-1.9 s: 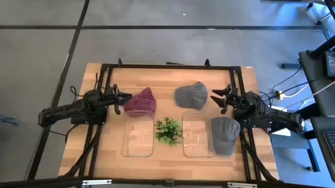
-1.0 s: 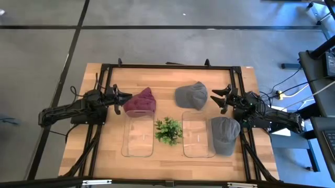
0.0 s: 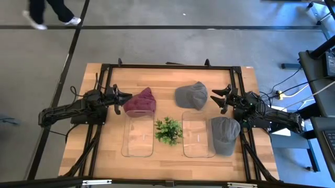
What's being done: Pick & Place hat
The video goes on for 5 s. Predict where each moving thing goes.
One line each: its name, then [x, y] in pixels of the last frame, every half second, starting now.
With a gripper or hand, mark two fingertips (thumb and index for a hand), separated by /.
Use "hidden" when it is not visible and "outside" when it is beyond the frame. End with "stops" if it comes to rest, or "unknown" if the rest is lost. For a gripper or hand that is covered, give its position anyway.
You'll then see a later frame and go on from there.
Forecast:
robot's right gripper: [210, 96]/[212, 91] [210, 96]/[212, 90] [210, 96]/[212, 90] [210, 96]/[212, 90] [210, 96]/[212, 91] [211, 95]/[213, 89] [211, 93]/[213, 88] [216, 92]/[218, 82] [215, 99]/[218, 91] [224, 116]/[228, 107] [224, 121]/[227, 112]

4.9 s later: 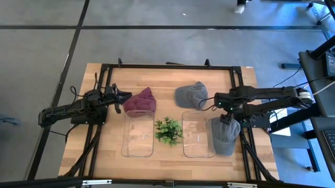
gray baseball cap: [225, 135] [225, 136] [226, 133] [225, 126] [216, 108] [203, 99] [200, 110] [197, 120] [195, 127] stops
robot's left gripper: [132, 93]/[132, 95] [131, 90]/[131, 91] [130, 89]/[130, 90] stops
robot's right gripper: [223, 120]/[227, 111] [225, 126]/[228, 118] [226, 124]/[227, 121] [235, 117]/[235, 116] [224, 94]/[225, 94] [214, 98]/[215, 97] [208, 117]/[209, 116] [201, 124]/[201, 122] [198, 124]/[199, 120] [201, 119]/[201, 114] [198, 95]/[198, 90]

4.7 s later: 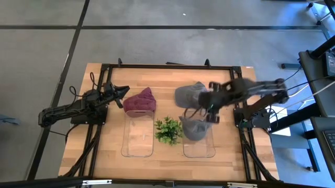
gray baseball cap: [192, 96] [192, 96] [192, 96] [191, 96] [191, 96] [191, 97] [189, 96] [198, 82] [207, 84] [205, 115] [202, 130]
robot's right gripper: [204, 108]/[205, 103] [193, 86]/[194, 82] [203, 87]/[207, 84] [208, 98]/[215, 96] [202, 97]/[208, 97] [201, 97]/[205, 98] [201, 94]/[202, 94] [202, 70]/[203, 68] [220, 70]/[220, 69] [213, 108]/[212, 106] [212, 135]/[210, 133]

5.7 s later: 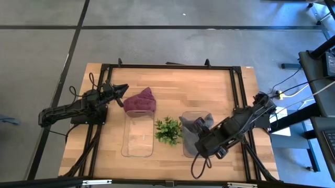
robot's left gripper: [128, 85]/[129, 86] [129, 86]/[130, 87] [130, 87]/[131, 88] [130, 87]/[131, 88] [130, 87]/[131, 89] [136, 92]/[136, 93] [153, 93]/[153, 94] [153, 98]/[153, 99] [151, 97]/[150, 98] [156, 101]/[155, 103] [162, 98]/[158, 103]
robot's right gripper: [202, 140]/[201, 138] [197, 137]/[195, 135] [197, 129]/[195, 127] [197, 129]/[194, 126] [205, 128]/[202, 121] [207, 117]/[205, 109] [203, 107]/[202, 100] [204, 109]/[204, 102] [204, 109]/[203, 102] [203, 94]/[205, 87] [202, 94]/[205, 88]

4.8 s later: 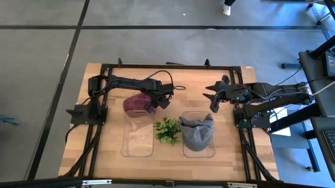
maroon baseball cap: [140, 103] [140, 103] [140, 103] [140, 103] [139, 103] [139, 103] [141, 102] [142, 96] [143, 85] [144, 75] [148, 83]
passerby's hand: outside outside outside outside [187, 6]/[189, 8] [129, 5]/[131, 7] [84, 11]/[88, 14] [61, 19]/[66, 21] outside outside outside
robot's left gripper: [161, 101]/[158, 104] [160, 93]/[157, 99] [159, 97]/[154, 101] [157, 100]/[152, 103] [154, 101]/[150, 104] [154, 102]/[151, 104] [153, 102]/[153, 102] [155, 88]/[155, 88] [150, 70]/[150, 70] [140, 60]/[140, 60] [139, 73]/[139, 73]
robot's right gripper: [203, 94]/[206, 88] [200, 96]/[203, 90] [199, 97]/[201, 91] [199, 97]/[201, 91] [199, 97]/[201, 91] [199, 97]/[201, 91] [199, 97]/[201, 91] [199, 93]/[202, 88] [200, 89]/[203, 84] [201, 85]/[205, 80] [201, 84]/[206, 79]

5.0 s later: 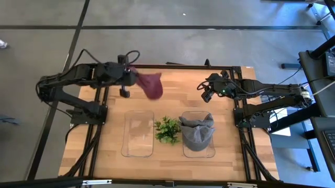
maroon baseball cap: [148, 83] [141, 110] [138, 122] stops
robot's left gripper: [139, 73]/[139, 73] [131, 102]/[131, 102] [133, 114]/[133, 114] [136, 112]/[136, 113] [136, 108]/[136, 109] [137, 106]/[137, 110] [144, 86]/[143, 90] [129, 77]/[130, 80] [131, 84]/[132, 88] stops
robot's right gripper: [201, 84]/[206, 79] [202, 84]/[206, 79] [203, 85]/[207, 80] [203, 85]/[207, 80] [203, 85]/[207, 80] [203, 85]/[207, 80] [202, 85]/[206, 80] [199, 95]/[201, 90] [205, 94]/[207, 89] [206, 93]/[209, 88] [209, 95]/[211, 90]

